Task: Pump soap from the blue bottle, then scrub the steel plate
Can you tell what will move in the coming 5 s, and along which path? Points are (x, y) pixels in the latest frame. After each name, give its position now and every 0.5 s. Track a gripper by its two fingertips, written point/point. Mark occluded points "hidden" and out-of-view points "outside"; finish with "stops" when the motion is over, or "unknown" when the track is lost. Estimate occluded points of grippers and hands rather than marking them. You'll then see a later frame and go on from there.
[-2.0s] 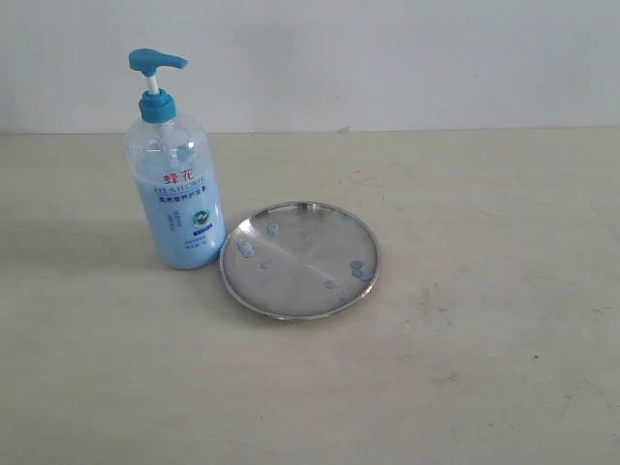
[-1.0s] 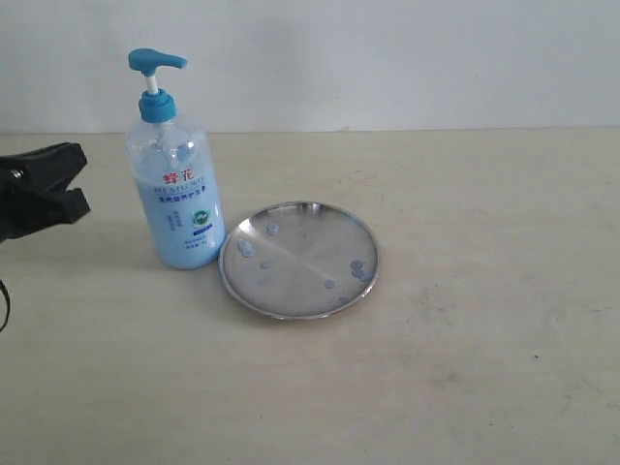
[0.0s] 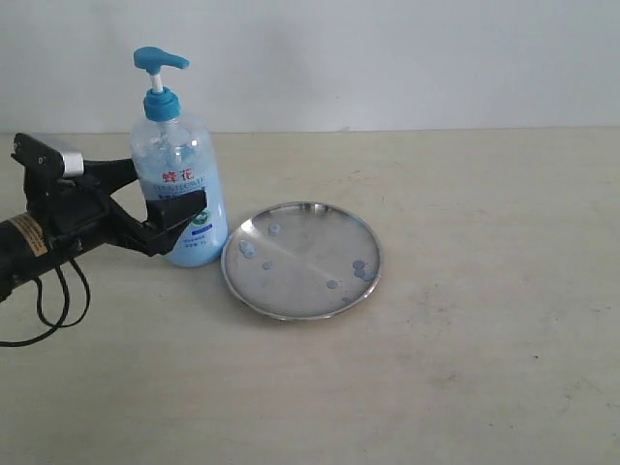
blue soap pump bottle: (179, 175) (179, 175) (177, 174) (170, 171) (172, 171) (172, 170) (179, 170) (184, 171) (177, 168) (170, 166) (176, 169)
left gripper: (204, 200)/(145, 168) (218, 195)/(161, 164) (223, 188)/(168, 158) (216, 181)/(165, 158) (219, 184)/(167, 157) (214, 195)/(171, 164) (220, 198)/(177, 166) (224, 197)/(181, 166) (219, 189)/(174, 162) (213, 181)/(167, 158) (220, 172)/(167, 149)
right gripper: outside outside outside outside outside (513, 130)/(497, 83) (311, 52)/(307, 32) (205, 91)/(195, 56) (208, 100)/(204, 63) (211, 109)/(213, 70) (306, 132)/(310, 69)

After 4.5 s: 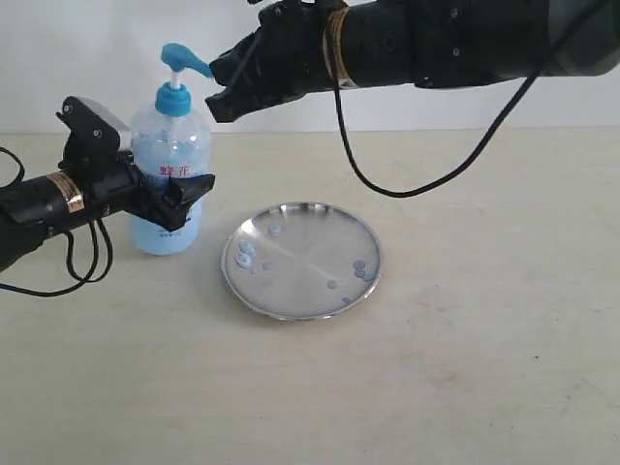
blue soap pump bottle: (170, 166) (176, 169) (182, 173) (175, 173) stops
left gripper: (213, 181)/(167, 158) (220, 172)/(167, 149) (226, 164)/(168, 139) (190, 122)/(125, 97) (90, 39)/(5, 19) outside outside outside outside outside outside
right gripper: (211, 109)/(213, 70) (306, 132)/(310, 69) (401, 154)/(408, 69) (418, 156)/(427, 69) (418, 148)/(432, 69) (430, 113)/(441, 46) (584, 53)/(598, 15) (401, 172)/(415, 143) (263, 247)/(277, 243) (257, 211)/(256, 208) (325, 151)/(299, 62)

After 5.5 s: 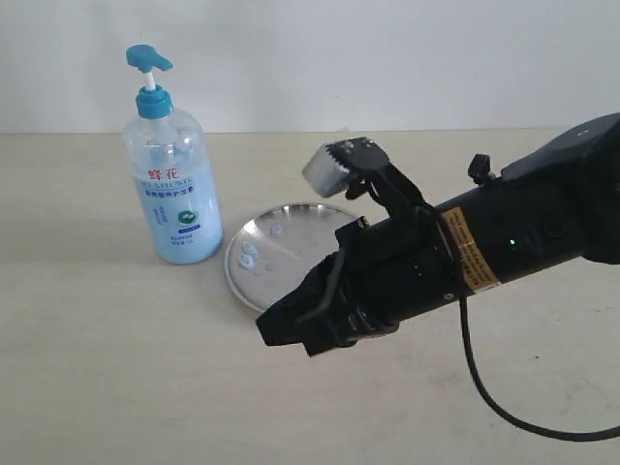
right gripper: (263, 330)/(308, 346) (335, 225)/(338, 218) (274, 219)/(277, 213) (267, 212)/(271, 207) (271, 234)/(274, 228) (295, 269)/(294, 262) (314, 257)/(313, 242) (327, 238)/(327, 216) outside outside outside

